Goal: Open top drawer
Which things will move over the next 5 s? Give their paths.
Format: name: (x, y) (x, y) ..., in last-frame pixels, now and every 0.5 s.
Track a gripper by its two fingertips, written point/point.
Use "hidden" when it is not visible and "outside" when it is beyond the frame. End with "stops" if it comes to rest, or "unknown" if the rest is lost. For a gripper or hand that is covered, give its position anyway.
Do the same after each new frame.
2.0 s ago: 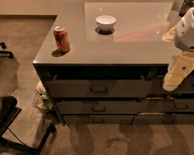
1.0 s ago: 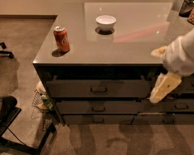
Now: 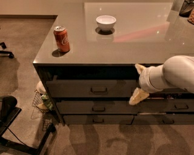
robot gripper: (136, 65)/(131, 103) (140, 57)/(133, 93) (142, 62)/(137, 95) (147, 65)/(143, 93) (145, 60)/(140, 100) (133, 65)/(131, 105) (129, 67)/(128, 106) (127, 68)/(126, 105) (125, 69)/(125, 105) (121, 70)/(123, 104) (115, 71)/(117, 104)

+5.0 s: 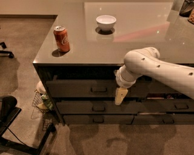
gray drawer with metal handle: (99, 87) (99, 87) (99, 87) (99, 89) (99, 94) (99, 95) (99, 97) (99, 100) (100, 103) (100, 106) (100, 108)
robot gripper: (115, 71)/(117, 104) (115, 75)/(117, 106) (116, 81)/(117, 106) (117, 88)/(117, 103) (118, 94)/(118, 103) (118, 97)/(118, 106) (119, 101)/(119, 110) (120, 107)/(121, 116) (123, 111)/(123, 120) (125, 118)/(125, 127) (125, 122)/(127, 131)

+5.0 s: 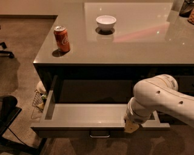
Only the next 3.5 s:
gray drawer with metal handle: (100, 108) (100, 110) (100, 112) (100, 113) stops
robot gripper: (125, 122)/(127, 131) (127, 127)/(128, 136) (128, 131)/(129, 140) (128, 133)/(130, 142) (128, 133)/(130, 143) (129, 130)/(131, 146) (132, 118)/(134, 154) (132, 114)/(135, 154)

